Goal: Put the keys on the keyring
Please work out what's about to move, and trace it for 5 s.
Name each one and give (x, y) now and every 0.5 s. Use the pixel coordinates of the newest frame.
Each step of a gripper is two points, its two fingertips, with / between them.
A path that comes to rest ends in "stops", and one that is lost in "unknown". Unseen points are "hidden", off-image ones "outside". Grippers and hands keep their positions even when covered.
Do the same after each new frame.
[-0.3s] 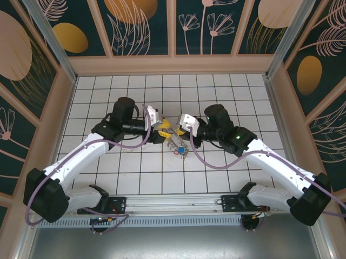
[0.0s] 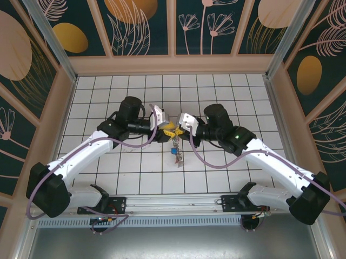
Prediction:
robot's right gripper: (177, 131)/(177, 131) (176, 132)/(177, 131) (182, 132)/(183, 128) (180, 132)/(180, 132) (182, 138)/(183, 132) (182, 141)/(183, 135) (175, 145)/(178, 137) (177, 137)/(177, 136) (180, 132)/(181, 132) (180, 133)/(180, 133) (183, 124)/(183, 124)

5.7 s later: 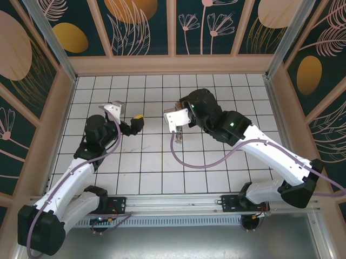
metal keyring with tagged keys: (178, 123) (159, 133) (145, 144) (158, 144) (171, 143) (172, 143) stops
robot's left gripper: (125, 108)/(142, 115) (94, 110)/(114, 107) (77, 115)/(97, 108) (89, 124)/(107, 118) (89, 122)/(107, 117) (89, 127)/(107, 122) (83, 115)/(103, 112) (91, 127)/(109, 123) (95, 123)/(114, 121) (93, 118)/(112, 115) (93, 117)/(112, 115)
robot's right gripper: (183, 102)/(182, 101) (164, 109)/(164, 108) (137, 131)/(137, 131) (174, 137)/(174, 136) (190, 142)/(190, 142) (204, 150)/(204, 146) (203, 124)/(216, 106) (228, 127)/(248, 124) (229, 124)/(247, 124) (233, 116)/(251, 117) (233, 116)/(251, 118)

